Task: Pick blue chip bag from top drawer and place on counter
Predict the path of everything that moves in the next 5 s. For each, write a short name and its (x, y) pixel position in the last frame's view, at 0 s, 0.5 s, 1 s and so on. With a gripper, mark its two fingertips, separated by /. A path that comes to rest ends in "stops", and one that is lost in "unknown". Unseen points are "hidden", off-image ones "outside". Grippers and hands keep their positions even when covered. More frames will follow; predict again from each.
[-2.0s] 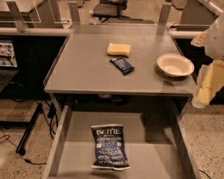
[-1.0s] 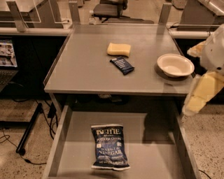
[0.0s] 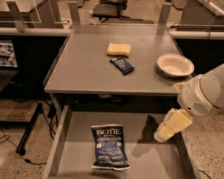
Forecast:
robot gripper: (159, 138)/(174, 86) (147, 156)/(166, 107) (135, 173)/(158, 128) (120, 171)/(146, 125) (105, 170)/(134, 122) (102, 172)/(132, 128) (98, 170)/(131, 131) (96, 172)/(128, 134) (93, 173)/(125, 137) (92, 173)/(124, 139) (95, 171)/(124, 142)

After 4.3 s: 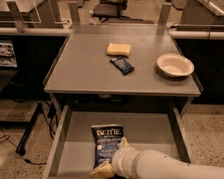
blue chip bag: (110, 150) (110, 151) (110, 151) (110, 151) (110, 151) (110, 150) (109, 147) (101, 121) (98, 109) (100, 92) (102, 75)
robot gripper: (91, 174)/(124, 138) (94, 172)/(124, 141) (97, 169)/(124, 143) (99, 167)/(123, 145) (102, 164)/(121, 146) (105, 159)/(119, 147) (105, 156)/(117, 144) (100, 133)/(112, 117) (99, 122)/(111, 105) (101, 106)/(113, 89) (104, 89)/(116, 73)

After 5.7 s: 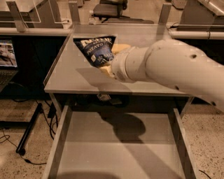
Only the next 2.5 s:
blue chip bag: (100, 55) (94, 48) (93, 48) (92, 50) (92, 53) (91, 54)
robot gripper: (100, 68)/(113, 55) (95, 59)/(106, 50) (94, 57)/(104, 49) (93, 59)/(103, 52) (92, 62)/(102, 54) (91, 64)/(102, 55)

